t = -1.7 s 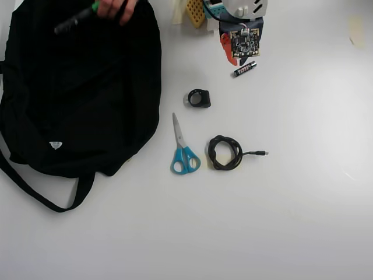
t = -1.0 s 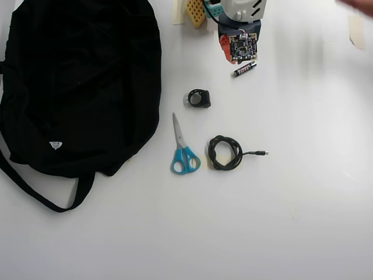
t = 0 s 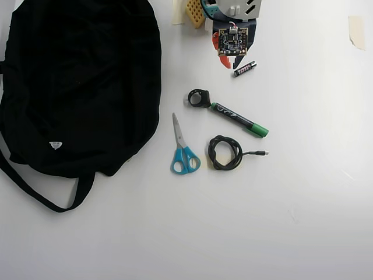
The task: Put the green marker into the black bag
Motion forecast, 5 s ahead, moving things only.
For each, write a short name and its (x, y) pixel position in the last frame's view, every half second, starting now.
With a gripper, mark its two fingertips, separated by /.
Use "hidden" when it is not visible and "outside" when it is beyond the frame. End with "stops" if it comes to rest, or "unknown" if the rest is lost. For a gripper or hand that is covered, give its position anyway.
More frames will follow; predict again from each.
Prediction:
green marker: (240, 120) (240, 120) (240, 120) (240, 120) (240, 120) (240, 120) (240, 119) (240, 119) (239, 119) (243, 117) (254, 115)
gripper: (235, 74)/(235, 74) (241, 76)/(241, 76) (250, 101)/(250, 101) (230, 108)/(230, 108) (234, 115)/(234, 116) (239, 114)/(233, 124) (245, 113)/(240, 124) (242, 114)/(237, 124) (238, 116)/(236, 119) (239, 112)/(238, 115) (253, 116)/(252, 119)

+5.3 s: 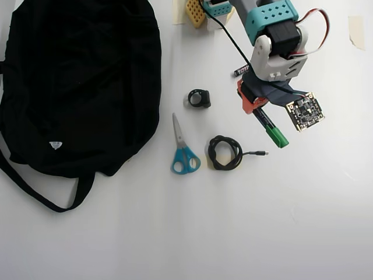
green marker: (263, 116) (254, 104) (246, 92) (203, 77) (152, 61) (100, 44) (97, 53) (94, 61) stops
gripper: (259, 114)/(257, 117) (253, 109)/(250, 112) (248, 92)/(245, 95) (239, 72)/(235, 74) (181, 66)/(176, 66) (112, 54)/(109, 52) (102, 56)/(88, 45) (188, 76)/(188, 76) (205, 73)/(205, 73) (207, 63)/(207, 63) (211, 67)/(211, 67)

